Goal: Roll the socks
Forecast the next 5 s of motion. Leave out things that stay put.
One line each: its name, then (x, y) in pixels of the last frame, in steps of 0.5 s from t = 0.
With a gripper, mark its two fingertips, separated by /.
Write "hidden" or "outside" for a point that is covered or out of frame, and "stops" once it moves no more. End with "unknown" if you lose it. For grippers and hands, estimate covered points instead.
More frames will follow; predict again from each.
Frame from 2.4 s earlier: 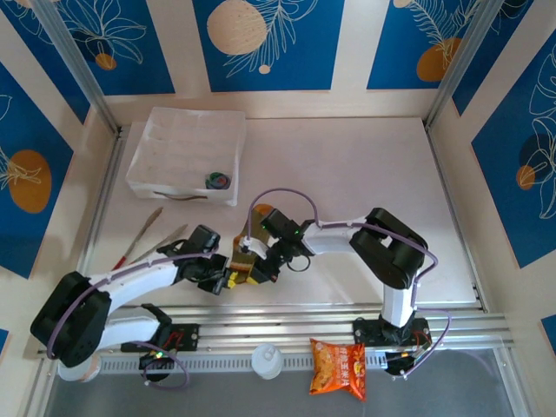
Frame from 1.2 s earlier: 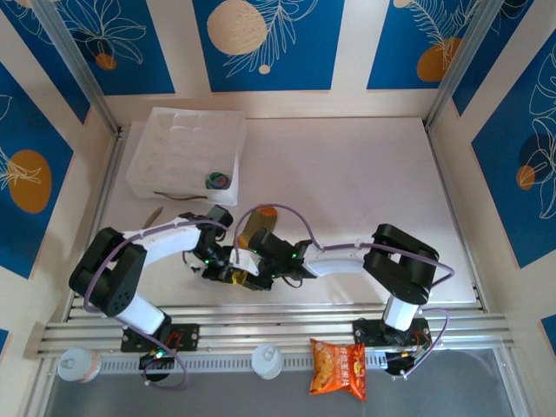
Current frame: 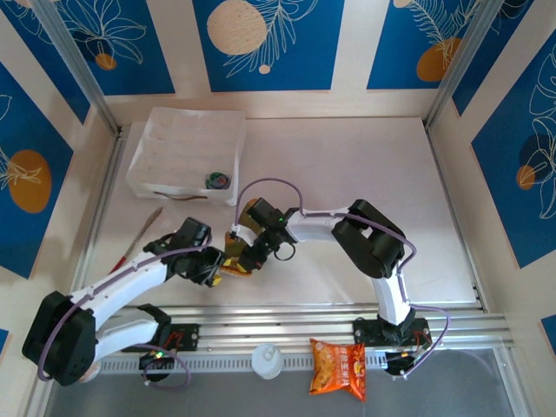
olive and orange socks: (245, 238) (245, 238) (245, 238) (244, 237) (242, 238) (238, 242) (231, 248) (226, 251) (229, 243) stops
robot's left gripper: (220, 276)/(227, 263) (222, 274)/(228, 264) (226, 274)/(229, 269) (226, 273)/(229, 269) (226, 272)/(229, 268) (206, 278)/(216, 258) (196, 284)/(205, 265) (203, 289)/(209, 276) (206, 285)/(211, 274) (206, 268)/(211, 251) (214, 286)/(218, 269)
robot's right gripper: (241, 267)/(242, 267) (242, 267)/(242, 266) (242, 270)/(246, 266) (245, 277)/(246, 263) (242, 272)/(241, 262) (229, 276)/(229, 275) (222, 288)/(222, 287) (233, 279)/(234, 279) (237, 271)/(237, 271) (233, 272)/(233, 271) (232, 272)/(232, 272)

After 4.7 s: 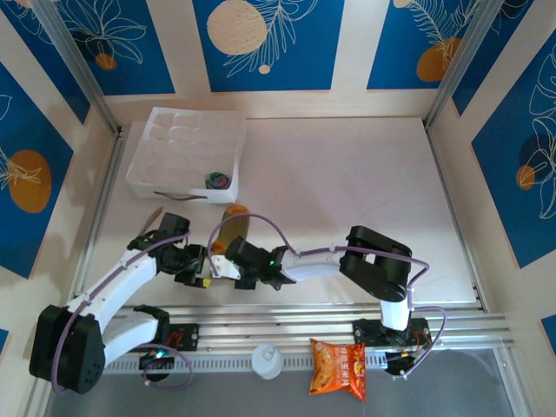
robot's left gripper: (209, 280)/(214, 261) (217, 286)/(220, 270) (219, 278)/(220, 273) (208, 282)/(211, 263) (213, 277)/(218, 262) (219, 273)/(221, 267) (219, 280)/(220, 276) (219, 281)/(220, 277) (215, 280)/(219, 270) (195, 286)/(204, 264) (208, 277)/(215, 261)
robot's right gripper: (233, 272)/(233, 271) (232, 273)/(232, 272) (233, 273)/(233, 272) (231, 272)/(231, 271) (230, 271)/(230, 271) (230, 271)/(230, 271) (243, 280)/(245, 269) (236, 284)/(235, 270) (234, 272)/(234, 271) (230, 270)/(230, 269) (229, 268)/(230, 268)

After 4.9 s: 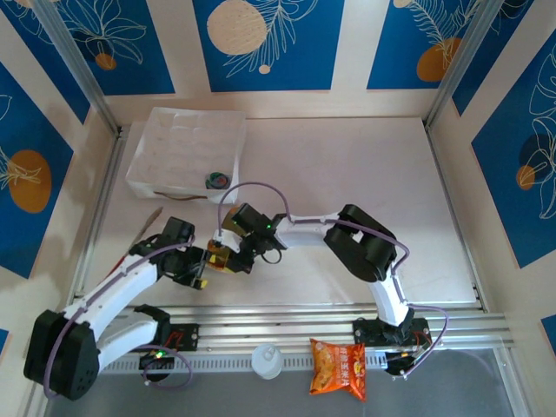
robot's left gripper: (206, 279)/(212, 262) (212, 271)/(218, 257) (215, 273)/(220, 264) (217, 272)/(221, 264) (218, 272)/(223, 261) (203, 270)/(210, 246) (206, 270)/(211, 253) (214, 268)/(220, 253) (219, 268)/(225, 257) stops
robot's right gripper: (229, 269)/(229, 268) (234, 266)/(234, 266) (239, 272)/(241, 268) (238, 278)/(237, 258) (234, 263)/(234, 263) (232, 263)/(232, 262) (231, 262)/(231, 261) (234, 261)/(234, 261) (237, 267)/(240, 262) (245, 269)/(247, 253) (235, 261)/(235, 253)

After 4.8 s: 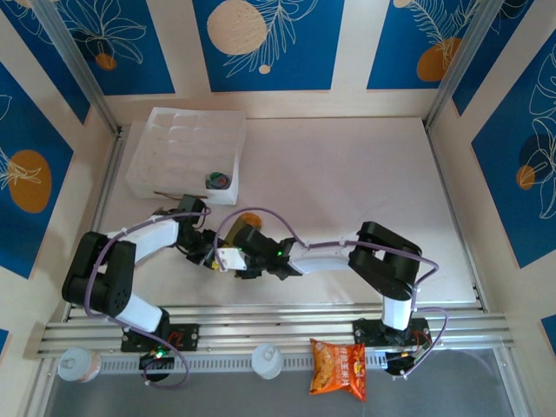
olive and orange socks: (238, 241) (239, 239) (241, 238) (245, 235) (248, 235) (248, 235) (248, 233) (247, 232) (240, 234) (233, 238) (231, 239)
robot's left gripper: (220, 265)/(226, 255) (215, 267)/(224, 252) (207, 259)/(217, 240) (221, 258)/(231, 245) (230, 254)/(240, 243) (235, 252)/(238, 249) (235, 252)/(238, 249) (235, 252)/(238, 249) (231, 255)/(237, 245) (209, 267)/(220, 241) (208, 264)/(218, 243)
robot's right gripper: (237, 266)/(236, 251) (236, 258)/(237, 256) (243, 255)/(244, 253) (245, 251)/(246, 250) (247, 249)/(248, 249) (251, 255)/(255, 248) (249, 264)/(253, 248) (245, 255)/(249, 241) (245, 248)/(245, 247) (240, 255)/(240, 254) (237, 254)/(237, 254)

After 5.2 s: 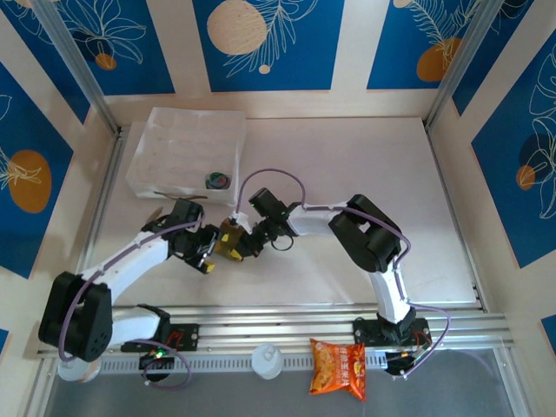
olive and orange socks: (231, 240) (231, 244) (231, 249) (231, 249) (228, 248) (218, 253) (217, 252) (220, 252) (222, 252) (221, 251) (217, 250)
robot's left gripper: (214, 263)/(225, 241) (223, 259)/(226, 253) (222, 268)/(225, 263) (223, 269)/(226, 263) (222, 267)/(225, 262) (197, 277)/(207, 255) (199, 272)/(207, 249) (210, 269)/(215, 256) (212, 267)/(214, 264) stops
robot's right gripper: (236, 254)/(236, 254) (236, 257)/(237, 256) (248, 282)/(251, 261) (239, 277)/(237, 253) (234, 263)/(234, 261) (227, 265)/(228, 263) (227, 265)/(227, 264) (227, 264)/(228, 263) (246, 281)/(248, 251) (226, 273)/(222, 244) (225, 262)/(225, 256)

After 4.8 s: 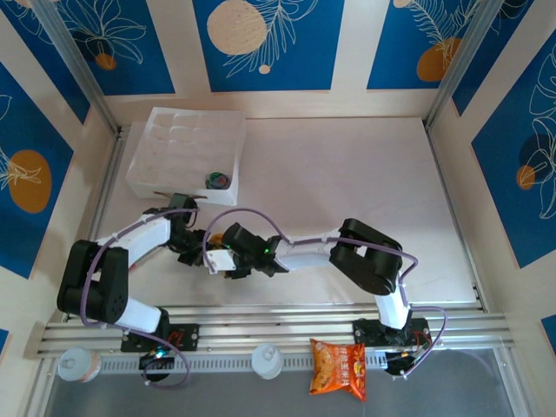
olive and orange socks: (218, 250) (216, 251) (216, 251) (220, 253) (227, 258) (227, 259) (222, 258) (215, 258) (219, 255) (228, 252) (232, 252)
robot's left gripper: (213, 266)/(215, 262) (205, 269)/(212, 254) (186, 272)/(196, 251) (206, 265)/(216, 246) (218, 268)/(220, 265) (218, 267)/(221, 264) (218, 266)/(221, 262) (200, 268)/(214, 248) (194, 254)/(206, 233) (211, 262)/(221, 245) (221, 258)/(230, 244)
robot's right gripper: (226, 267)/(224, 253) (224, 259)/(225, 258) (222, 258)/(223, 257) (224, 260)/(225, 260) (231, 269)/(234, 264) (244, 274)/(246, 249) (230, 268)/(230, 259) (225, 263)/(226, 261) (228, 259)/(229, 258) (235, 251)/(236, 252) (237, 252)/(238, 252)

